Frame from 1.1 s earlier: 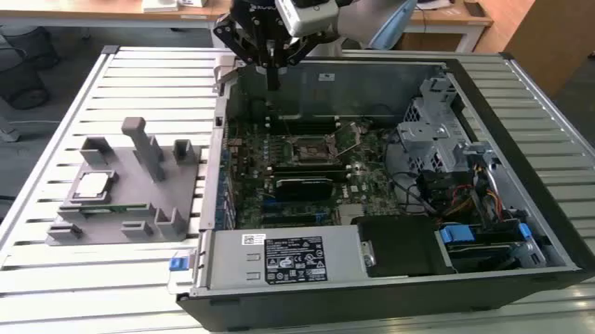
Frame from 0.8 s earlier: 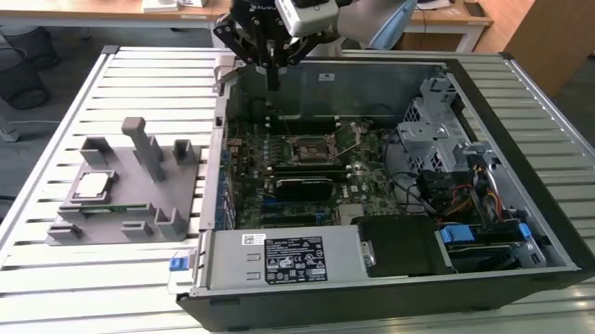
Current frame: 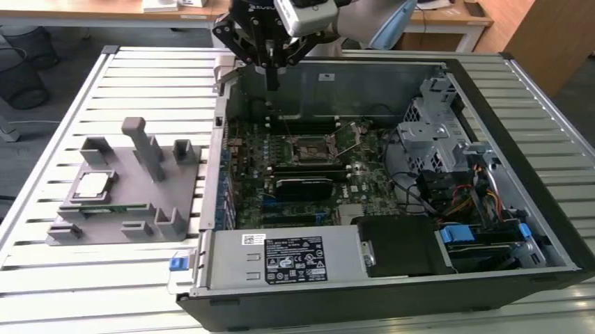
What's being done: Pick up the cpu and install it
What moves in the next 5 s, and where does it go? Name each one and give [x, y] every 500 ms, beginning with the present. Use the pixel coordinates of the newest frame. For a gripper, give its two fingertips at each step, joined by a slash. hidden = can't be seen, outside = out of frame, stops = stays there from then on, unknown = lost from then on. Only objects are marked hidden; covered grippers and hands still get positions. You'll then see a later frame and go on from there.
gripper: [273, 92]/[273, 92] [272, 92]/[272, 92] [271, 92]/[270, 92] [269, 92]/[269, 92] [267, 92]/[267, 92] [266, 93]/[265, 93] [264, 93]/[264, 93] [263, 93]/[262, 93] stops

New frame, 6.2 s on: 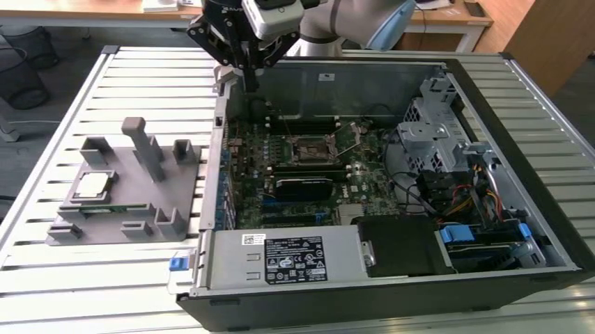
gripper: [253, 93]/[253, 93] [248, 94]/[248, 94] [242, 94]/[242, 94] [234, 94]/[234, 94] [222, 94]/[222, 94] [206, 94]/[206, 94] [194, 94]/[194, 94] [182, 94]/[182, 94] [171, 94]/[170, 94] [159, 94]/[158, 94] [149, 94]/[149, 94]

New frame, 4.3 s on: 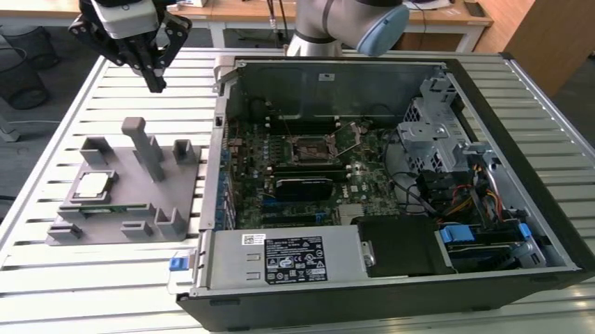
gripper: [164, 94]/[163, 94] [152, 94]/[152, 94] [144, 94]/[144, 94] [131, 94]/[130, 94] [126, 95]/[125, 95] [123, 96]/[122, 96] [114, 96]/[113, 96] [96, 97]/[96, 97] [79, 97]/[78, 97] [62, 97]/[61, 97] [45, 97]/[45, 97]

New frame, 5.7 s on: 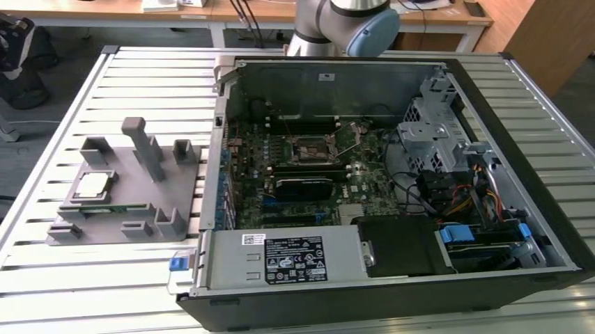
gripper: [26, 97]/[26, 98] [25, 98]/[25, 98] [26, 99]/[25, 99] [28, 103]/[27, 103] [31, 109]/[31, 109] [36, 115]/[35, 115] [46, 119]/[31, 120] [57, 123]/[27, 124] [66, 126]/[23, 128] [70, 130]/[25, 132] [73, 134]/[29, 136]

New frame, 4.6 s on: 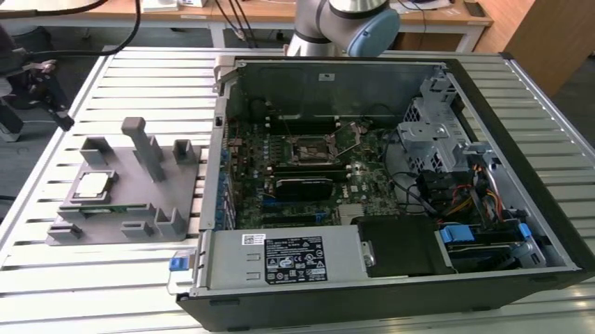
gripper: [71, 131]/[26, 133] [74, 135]/[30, 137] [77, 139]/[33, 141] [79, 142]/[36, 144] [82, 145]/[39, 147] [85, 149]/[43, 151] [87, 153]/[46, 155] [90, 157]/[49, 159] [92, 161]/[52, 163] [95, 164]/[55, 166] [97, 167]/[58, 169]

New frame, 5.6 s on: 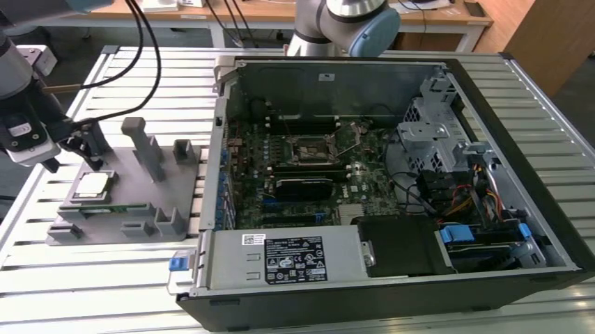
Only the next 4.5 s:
gripper: [99, 170]/[61, 172] [101, 173]/[63, 175] [103, 176]/[66, 177] [104, 178]/[67, 179] [106, 180]/[69, 181] [107, 182]/[70, 183] [108, 183]/[72, 184] stops

